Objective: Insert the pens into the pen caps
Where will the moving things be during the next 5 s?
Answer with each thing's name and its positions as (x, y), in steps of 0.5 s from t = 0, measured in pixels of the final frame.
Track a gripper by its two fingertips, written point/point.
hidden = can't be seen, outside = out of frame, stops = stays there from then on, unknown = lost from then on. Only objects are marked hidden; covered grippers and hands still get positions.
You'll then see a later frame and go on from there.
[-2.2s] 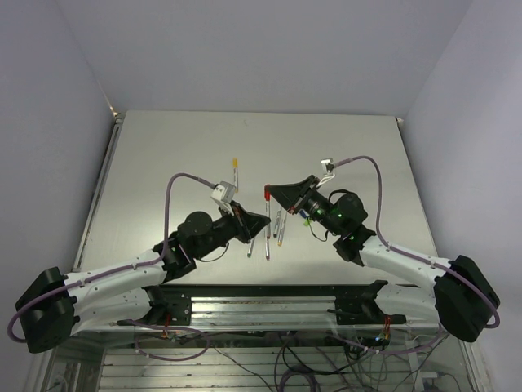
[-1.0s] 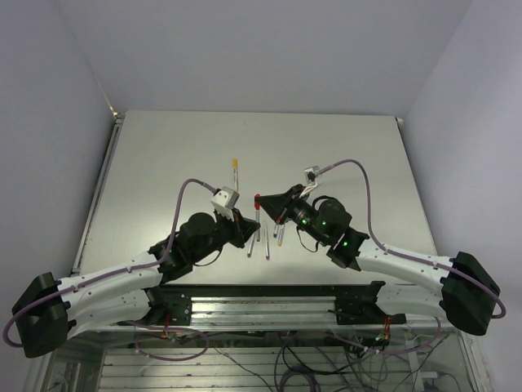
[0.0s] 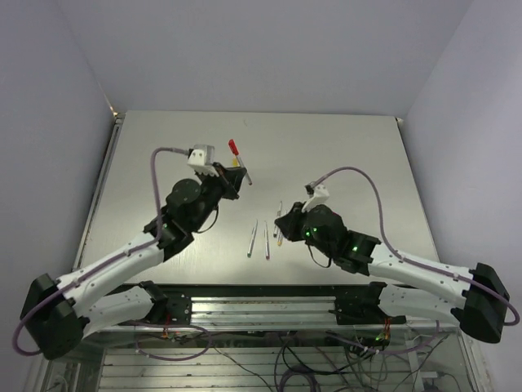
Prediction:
white pen with red end: (243, 167) (246, 165) (248, 173) (246, 181) (243, 181) hidden hidden hidden (243, 181) stops
red pen cap: (233, 147) hidden hidden hidden hidden hidden hidden hidden (242, 167) stops
robot's left gripper: (244, 168)/(244, 168) (248, 159)/(248, 159) (251, 175)/(251, 175) (247, 182)/(247, 182) (241, 180)/(249, 179) (239, 167)/(248, 166) (239, 209)/(250, 212) (246, 230)/(257, 234) (244, 236)/(255, 241) (245, 237)/(254, 241) (243, 237)/(247, 239)
robot's right gripper: (277, 220)/(279, 219) (313, 202)/(319, 204) (312, 203)/(318, 205) (312, 205)/(318, 207) (314, 205)/(319, 207) (320, 199)/(331, 203) (325, 189)/(337, 193) (336, 198)/(343, 201) (337, 201)/(343, 203) stops

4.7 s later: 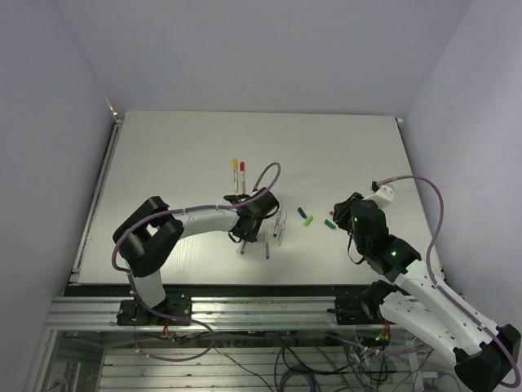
white pen with green end: (248, 236) (247, 236) (246, 236) (248, 224) (247, 228) (249, 231) (250, 233) (250, 234) (250, 235) (257, 237) (269, 238)
dark green pen cap: (330, 224) (330, 224) (330, 224) (330, 224) (330, 224) (330, 224) hidden (329, 223) (327, 222) (324, 211) (317, 191)
robot's left gripper: (244, 237)/(249, 239) (243, 237)/(248, 239) (246, 238)/(246, 238) (248, 228)/(248, 228) (248, 233)/(248, 233) (251, 234)/(251, 234) (251, 236)/(251, 236) (251, 237)/(251, 237) (252, 237)/(252, 237) (251, 238)/(251, 238) (275, 241)/(275, 241)
robot's right gripper: (337, 204)/(343, 207) (337, 204)/(343, 207) (337, 208)/(345, 212) (339, 212)/(350, 215) (333, 215)/(343, 217) (329, 219)/(338, 221) (328, 222)/(336, 224) (326, 220)/(334, 221) (328, 219)/(330, 219) (324, 205)/(327, 206) (314, 190)/(316, 190)

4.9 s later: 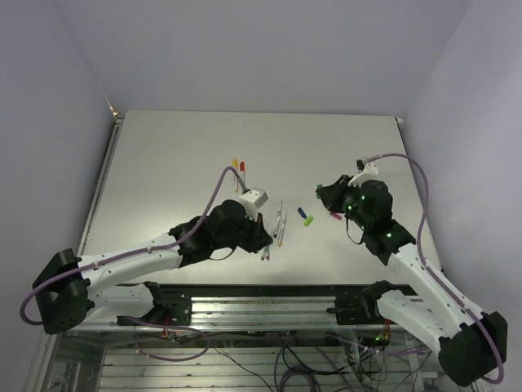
white pen with green end: (268, 239) (275, 230) (279, 223) (280, 220) stops
dark green pen cap: (319, 192) (303, 185) (290, 181) (287, 184) (287, 186) (287, 185) (286, 185) (286, 185) (286, 185) (285, 187) (284, 190)
robot's left gripper: (271, 240)/(271, 240) (283, 235)/(283, 235) (282, 226)/(282, 226) (283, 222)/(283, 222) stops
robot's right gripper: (318, 189)/(320, 190) (298, 185)/(300, 185) (289, 179)/(290, 178) (286, 184)/(287, 183) (286, 184)/(288, 184) (287, 183)/(288, 182) (286, 183)/(288, 183) (286, 182)/(288, 182) (285, 183)/(287, 183) stops

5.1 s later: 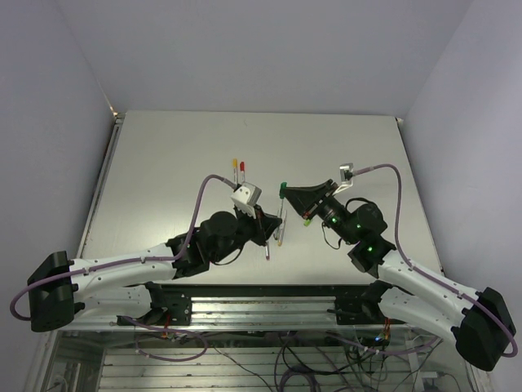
white pen with green end: (279, 217) (277, 216) (277, 215) (274, 211) (261, 188) (254, 173) (252, 176) (250, 180) (250, 180) hidden hidden
dark green pen cap: (283, 190) (281, 194) (279, 194) (276, 190) (261, 168) (252, 151) hidden hidden hidden hidden hidden
robot's left gripper: (280, 218)/(280, 218) (278, 214)/(278, 214) (278, 214)/(278, 214) (275, 213)/(275, 213) (258, 195)/(258, 195) (256, 168)/(256, 168) (255, 178)/(255, 178) (250, 179)/(255, 179) (249, 176)/(258, 174) (245, 164)/(256, 162) (250, 199)/(261, 200)
robot's right gripper: (282, 189)/(284, 188) (279, 194)/(281, 193) (278, 196)/(279, 195) (277, 194)/(279, 193) (286, 195)/(292, 193) (306, 201)/(314, 201) (309, 206)/(316, 206) (308, 209)/(316, 210) (309, 210)/(316, 210) (313, 207)/(326, 210) (321, 204)/(334, 209)

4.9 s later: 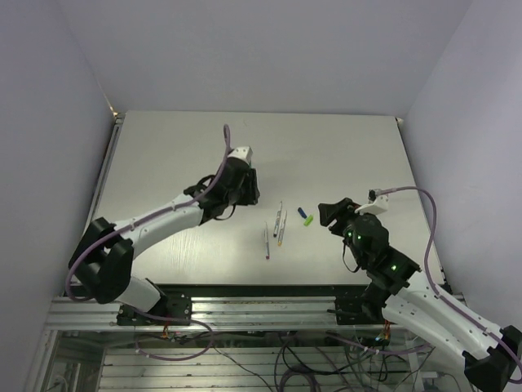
white pen with magenta end: (267, 240) (267, 240) (267, 240) (267, 240) (266, 240) (266, 239) (266, 239) (263, 239) (254, 240) stops
robot's left gripper: (248, 194)/(259, 195) (255, 235)/(265, 238) (255, 240)/(265, 243) (262, 239)/(272, 242) (261, 240)/(270, 243) (260, 240)/(269, 243) (262, 241)/(266, 242) (264, 242)/(264, 242) (253, 244)/(253, 244) stops
robot's right gripper: (321, 204)/(334, 209) (328, 206)/(339, 211) (331, 210)/(342, 215) (330, 212)/(340, 216) (331, 211)/(340, 216) (332, 211)/(340, 216) (332, 211)/(340, 215) (336, 212)/(343, 217) (343, 205)/(353, 211) (338, 202)/(351, 203) (328, 205)/(342, 203)

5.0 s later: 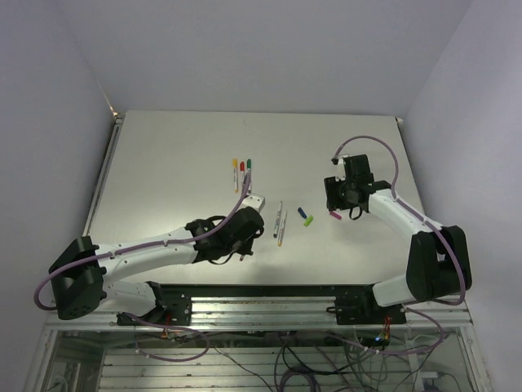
robot's right gripper: (328, 205)/(342, 203) (329, 212)/(341, 210) (329, 214)/(341, 212) (329, 214)/(341, 212) (331, 211)/(333, 210) (325, 208)/(326, 208) (331, 205)/(332, 205) (333, 205)/(336, 205) (332, 207)/(338, 208) stops

